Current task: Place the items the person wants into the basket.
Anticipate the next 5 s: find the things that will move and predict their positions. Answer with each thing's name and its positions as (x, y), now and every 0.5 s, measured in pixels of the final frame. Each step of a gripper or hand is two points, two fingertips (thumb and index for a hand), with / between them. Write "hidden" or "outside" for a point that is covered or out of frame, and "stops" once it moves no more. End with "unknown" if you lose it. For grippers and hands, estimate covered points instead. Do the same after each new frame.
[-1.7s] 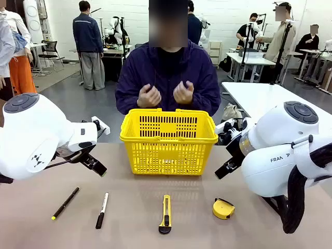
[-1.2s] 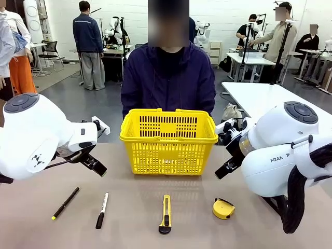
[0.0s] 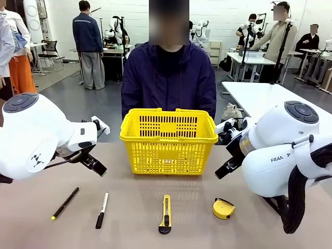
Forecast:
hand on the right: outside outside outside outside outside outside outside outside outside (220, 110)/(229, 113) (232, 135)/(240, 141)
robot's left gripper: (104, 174)/(88, 162) (91, 154)/(73, 141) (74, 108)/(52, 90) (73, 109)/(51, 92) (47, 94)/(37, 86) outside outside stops
robot's right gripper: (235, 165)/(218, 176) (248, 146)/(229, 158) (302, 108)/(275, 125) (302, 109)/(274, 126) (330, 94)/(315, 108) outside outside outside stops

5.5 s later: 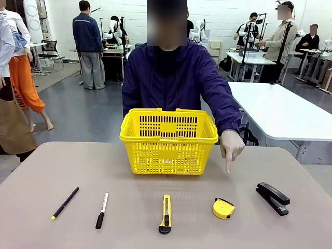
hand on the right: (224, 157)/(228, 172) (223, 155)/(228, 171) (222, 154)/(227, 169) (222, 153)/(228, 168) (224, 153)/(229, 168) (223, 152)/(228, 166) (221, 146)/(226, 160) outside outside outside outside
robot's right gripper: outside outside (296, 156)/(267, 156) (270, 173)/(239, 172) (266, 170)/(236, 169) (261, 179)/(232, 181) (243, 204)/(214, 206) (235, 208)/(209, 211) (235, 198)/(211, 201) (232, 202)/(209, 207) (229, 202)/(208, 208)

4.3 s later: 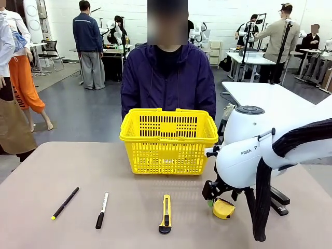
yellow tape measure: (224, 209) (224, 209) (224, 209) (224, 209) (224, 209) (226, 210) (228, 197) (265, 132) (263, 127) (249, 123) (209, 114)
robot's right gripper: (234, 199)/(211, 204) (229, 202)/(207, 208) (229, 202)/(208, 208) (229, 201)/(209, 211) (228, 209)/(217, 216) (230, 209)/(218, 217) (233, 194)/(218, 201) (273, 136)/(247, 139) (270, 129)/(243, 132) (271, 128)/(245, 131) (219, 116)/(200, 115)

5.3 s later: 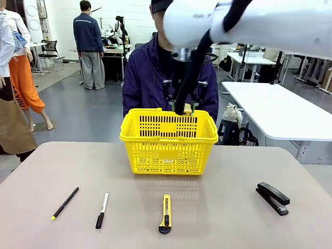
yellow tape measure: (183, 109) (177, 115) (177, 117) (181, 122) (185, 132) (181, 143) (182, 153) (182, 158) stops
robot's right gripper: (194, 112)/(177, 111) (185, 120)/(170, 119) (185, 122)/(170, 121) (188, 126)/(174, 126) (193, 134)/(178, 134) (188, 144)/(174, 144) (191, 142)/(171, 142) (191, 141)/(171, 141) (196, 128)/(174, 127) (241, 110)/(213, 102) (254, 141)/(227, 134)

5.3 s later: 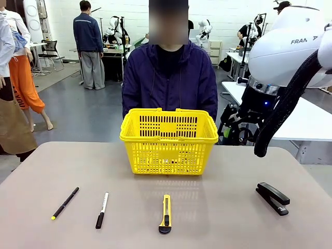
hand on the right: outside outside outside outside outside outside outside (199, 108)/(204, 112) (226, 127)/(234, 134) (253, 148)/(264, 159) (251, 148)/(263, 161)
robot's right gripper: (255, 141)/(227, 136) (255, 140)/(227, 135) (266, 125)/(241, 117) outside outside outside outside stops

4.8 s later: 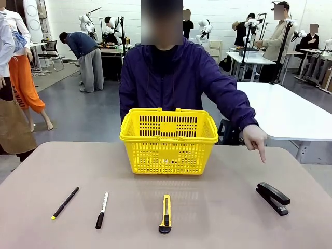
hand on the right: (252, 149)/(264, 162) (249, 146)/(262, 158) (249, 147)/(262, 159) (250, 148)/(261, 161) (252, 152)/(264, 165) (253, 153)/(265, 167) (252, 153)/(262, 166) (246, 154)/(252, 161) outside outside outside
robot's right gripper: outside outside outside (331, 149)/(306, 150) (317, 175)/(291, 177) (316, 175)/(290, 177) (312, 178)/(286, 180) (294, 185)/(271, 191) (290, 193)/(267, 199) stops

